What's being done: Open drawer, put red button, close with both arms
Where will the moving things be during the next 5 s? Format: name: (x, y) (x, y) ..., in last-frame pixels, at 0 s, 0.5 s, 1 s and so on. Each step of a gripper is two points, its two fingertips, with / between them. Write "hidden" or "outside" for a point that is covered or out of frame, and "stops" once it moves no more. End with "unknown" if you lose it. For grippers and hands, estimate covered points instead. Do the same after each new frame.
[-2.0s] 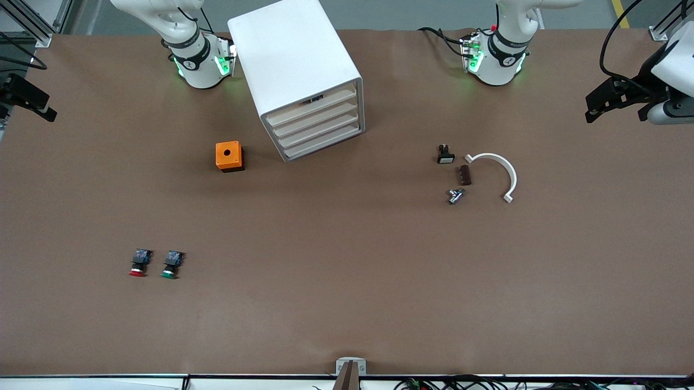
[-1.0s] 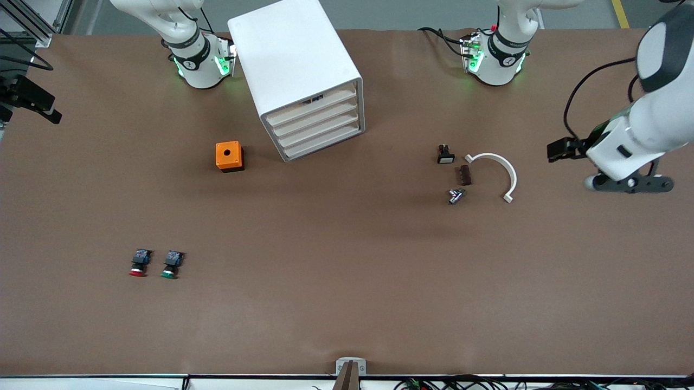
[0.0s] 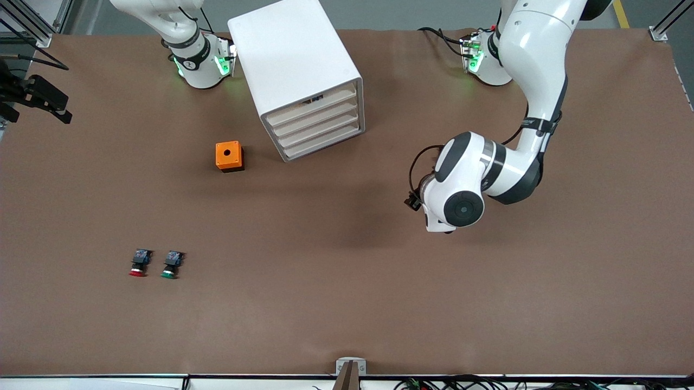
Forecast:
white drawer: (300, 81) (300, 81) (300, 81) (300, 81) (300, 81) (300, 81) (307, 95) (320, 122) (327, 138) (329, 142) (330, 144)
robot's left gripper: (412, 191)/(433, 167) (378, 174)/(387, 145) (354, 158)/(353, 133) (333, 132)/(329, 115) (329, 123)/(326, 111) (322, 114)/(322, 110) (330, 127)/(329, 123) (348, 159)/(348, 155) (359, 182)/(358, 166) (376, 202)/(374, 174) (409, 218)/(404, 188)
robot's right gripper: (19, 118)/(68, 120) (18, 118)/(68, 119) (17, 116)/(67, 117) (15, 114)/(65, 115) (15, 114)/(65, 115) (12, 113)/(60, 116) (23, 128)/(70, 131) (33, 173)/(75, 177) (57, 219)/(92, 225) (88, 246)/(118, 252) (111, 256)/(139, 262)

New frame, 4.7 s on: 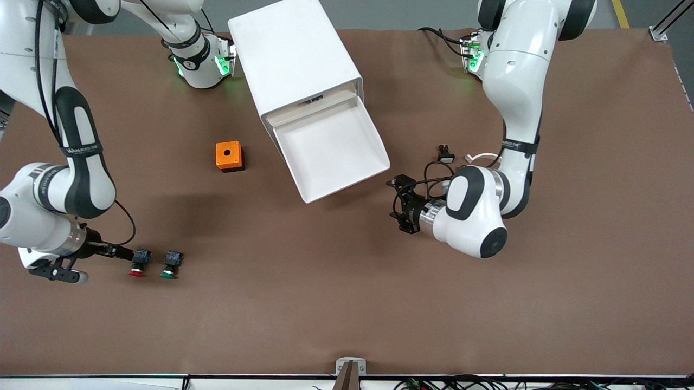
red push button: (140, 262) (140, 262) (140, 262) (139, 261) (135, 250) (131, 240) (137, 222) (186, 189) (269, 161) (313, 150) (327, 155)
robot's left gripper: (391, 210)/(388, 182) (422, 220)/(416, 188) (451, 219)/(446, 184) (465, 219)/(465, 183) (476, 216)/(481, 180) (496, 216)/(508, 180) (508, 212)/(528, 180) (526, 208)/(552, 181) (527, 212)/(558, 191) (479, 215)/(513, 202) (449, 212)/(482, 202)
robot's right gripper: (100, 251)/(129, 257) (117, 258)/(143, 264) (123, 256)/(149, 262) (128, 257)/(150, 262) (135, 259)/(146, 261) (128, 250)/(140, 253) (133, 215)/(144, 220) (189, 174)/(199, 184) (276, 151)/(284, 163) (317, 141)/(323, 152) (331, 148)/(336, 159)

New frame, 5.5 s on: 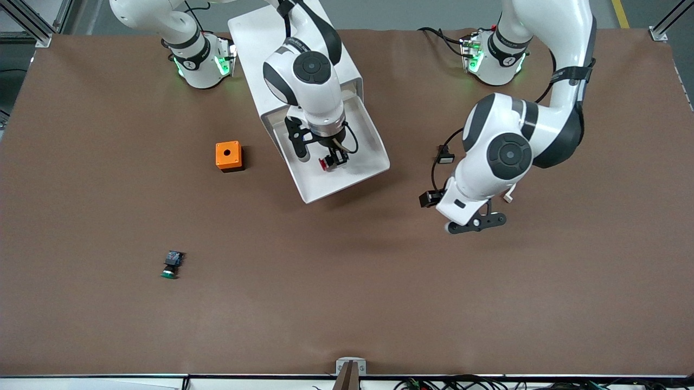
white drawer: (330, 144) (330, 144) (330, 144) (330, 144) (326, 138) (315, 117) (307, 97) (302, 85) stops
red push button: (333, 159) (338, 163) (338, 163) (338, 163) (333, 157) (322, 135) hidden hidden hidden hidden hidden
robot's left gripper: (428, 203)/(460, 197) (401, 211)/(432, 207) (391, 212)/(422, 210) (364, 206)/(394, 201) (344, 192)/(373, 185) (322, 166)/(349, 157) (308, 139)/(335, 129) (304, 132)/(330, 121) (341, 189)/(367, 175) (398, 220)/(426, 202) (471, 207)/(507, 192)
robot's right gripper: (335, 153)/(340, 164) (339, 152)/(345, 165) (329, 156)/(343, 180) (281, 175)/(303, 199) (181, 175)/(213, 194) (83, 179)/(120, 187) (35, 175)/(73, 176) (11, 159)/(51, 160) outside/(31, 158) outside/(38, 152) outside/(28, 131)

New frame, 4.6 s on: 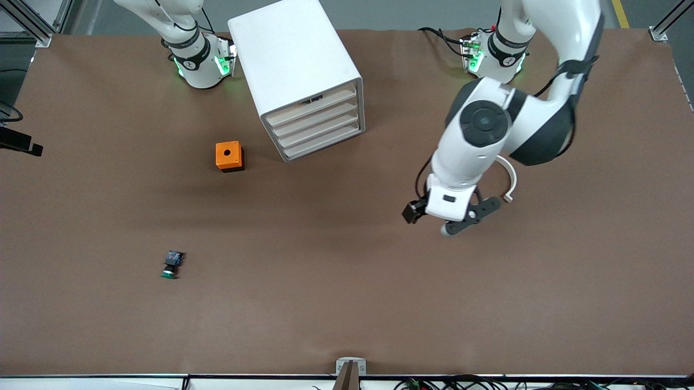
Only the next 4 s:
robot's left gripper: (414, 220)/(444, 202) (490, 199)/(528, 184) (560, 149)/(607, 140) (578, 128)/(627, 122) (571, 136)/(620, 130) (565, 137)/(612, 134) (580, 138)/(626, 133) stops
robot's right gripper: outside/(39, 151) outside/(27, 125) outside/(34, 127) outside/(45, 119) (3, 115)/(49, 114) stops

